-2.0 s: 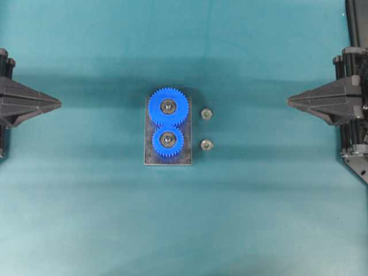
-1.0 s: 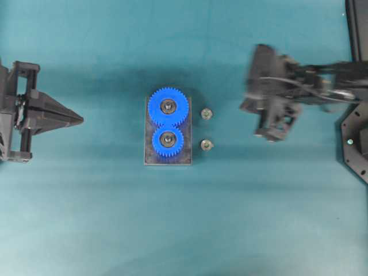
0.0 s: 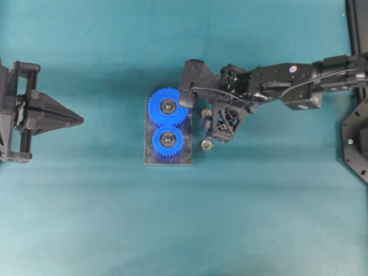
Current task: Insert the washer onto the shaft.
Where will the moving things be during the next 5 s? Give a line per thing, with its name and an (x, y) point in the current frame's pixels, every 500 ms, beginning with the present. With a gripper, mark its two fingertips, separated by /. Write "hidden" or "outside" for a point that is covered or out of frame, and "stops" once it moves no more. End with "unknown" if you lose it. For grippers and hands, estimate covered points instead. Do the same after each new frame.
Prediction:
small metal washer: (206, 114) (206, 114) (206, 114) (206, 111) (181, 101) (171, 107) (168, 107) stops
robot's left gripper: (76, 118)/(76, 120) (76, 118)/(76, 119) (76, 118)/(76, 119) (76, 118)/(75, 119) (75, 119)/(75, 120) (74, 119)/(74, 120) (69, 117)/(69, 119) stops
robot's right gripper: (205, 128)/(211, 102) (203, 127)/(209, 104) (203, 120)/(206, 111) (203, 116)/(205, 106) (172, 105)/(174, 94) (168, 114)/(170, 103) (165, 111)/(167, 100) (166, 111)/(168, 100) (168, 116)/(172, 95) (172, 116)/(178, 84) (204, 149)/(209, 116)

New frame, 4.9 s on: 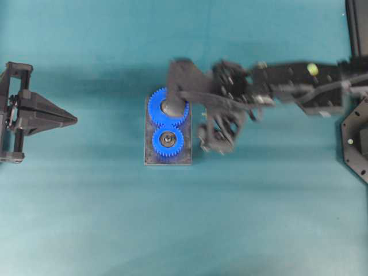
small metal washer: (206, 145) (206, 145) (206, 145) hidden hidden hidden hidden (168, 140) stops
robot's right gripper: (199, 139)/(204, 106) (205, 160)/(211, 129) (205, 163)/(210, 134) (205, 157)/(209, 138) (208, 153)/(210, 142) (189, 144)/(191, 132) (168, 144)/(170, 132) (166, 145)/(167, 133) (166, 145)/(168, 133) (167, 143)/(169, 131) (168, 145)/(173, 117)

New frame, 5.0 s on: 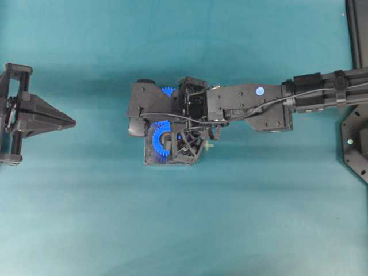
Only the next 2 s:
robot's right gripper: (168, 145)/(173, 117) (168, 144)/(172, 116) (184, 142)/(188, 113) (192, 144)/(196, 114) (192, 145)/(195, 116)

